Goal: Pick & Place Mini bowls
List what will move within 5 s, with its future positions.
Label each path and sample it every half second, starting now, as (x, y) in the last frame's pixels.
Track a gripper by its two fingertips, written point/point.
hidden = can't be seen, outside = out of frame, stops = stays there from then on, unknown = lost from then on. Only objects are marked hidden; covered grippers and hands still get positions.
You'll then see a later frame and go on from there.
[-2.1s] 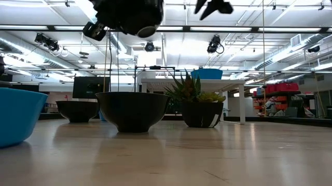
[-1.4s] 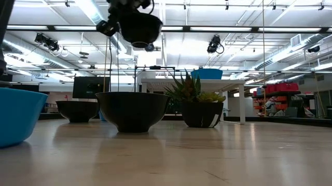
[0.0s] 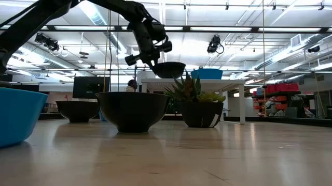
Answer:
robot's left gripper: (157, 73)/(158, 72) (157, 76)/(160, 75) (156, 75)/(164, 71) (160, 59)/(168, 53) (148, 44)/(155, 37) (127, 29)/(132, 21) (128, 18)/(130, 8) (129, 3)/outside outside outside outside

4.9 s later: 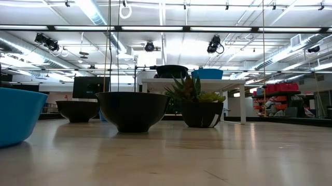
small blue bowl: (11, 117) (11, 117) (11, 117) (11, 117) (11, 117) (8, 116) (6, 105) (16, 50) (58, 6) (106, 2) (132, 4)
robot's left gripper: outside outside (36, 36)/(16, 25) (24, 68)/outside (15, 102)/outside outside outside (4, 56)/(3, 56) (62, 9)/(62, 9) (102, 4)/(102, 4) (117, 14)/(117, 14)

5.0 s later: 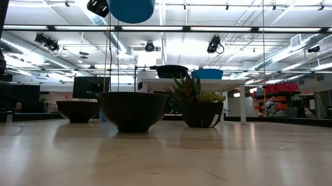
small blue bowl: (132, 4) (133, 6) (137, 11) (161, 3) (165, 2) (161, 1) hidden hidden hidden hidden hidden
robot's left gripper: (117, 14)/(117, 14) (118, 16)/(118, 16) (122, 22)/(122, 22) (147, 12)/(147, 12) (149, 13)/(149, 13) outside outside outside outside outside outside

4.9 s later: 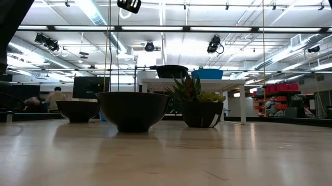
small blue bowl: hidden hidden hidden hidden hidden (198, 15) (202, 34) (205, 44) (207, 53) (209, 62) (211, 71)
robot's right gripper: outside outside outside outside outside outside (211, 22)/(211, 22) (212, 35)/(212, 35) (209, 51)/(209, 51) (209, 54)/(209, 54) (215, 62)/(215, 62)

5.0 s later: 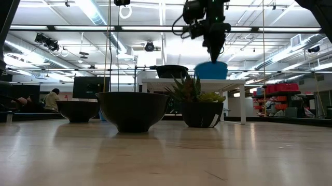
small blue bowl: (111, 113) (111, 113) (111, 113) (111, 113) (111, 113) (111, 113) (111, 113) (111, 113) (111, 113) (111, 113) (110, 105)
robot's left gripper: outside outside outside outside (134, 12)/(139, 3) (117, 45)/(126, 41) (110, 72)/(120, 70) (100, 94)/(110, 94) (94, 109)/(104, 109) (98, 110)/(102, 110) (102, 102)/(102, 102)
robot's right gripper: (215, 62)/(215, 62) (214, 67)/(214, 67) (216, 65)/(214, 65) (211, 38)/(211, 40) (218, 11)/(219, 20) (222, 5)/(222, 14) (222, 5)/(221, 14) (222, 5)/(221, 14) (219, 4)/(219, 14) (216, 3)/(216, 13) (216, 3)/(216, 13)

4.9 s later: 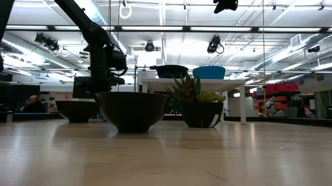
small blue bowl: (109, 112) (116, 78) (125, 47) (137, 24) (155, 12) (175, 4) (176, 4) (174, 3) (187, 3) (199, 3) (207, 3)
robot's left gripper: (101, 106)/(101, 106) (105, 76)/(105, 76) (111, 50)/(112, 50) (123, 24)/(123, 24) (146, 7)/(146, 7) (163, 0)/(163, 0) outside outside outside outside outside
robot's right gripper: (216, 3)/(216, 13) (212, 2)/(212, 11) outside outside/(196, 0) outside outside outside outside outside outside (219, 11)/(219, 11)

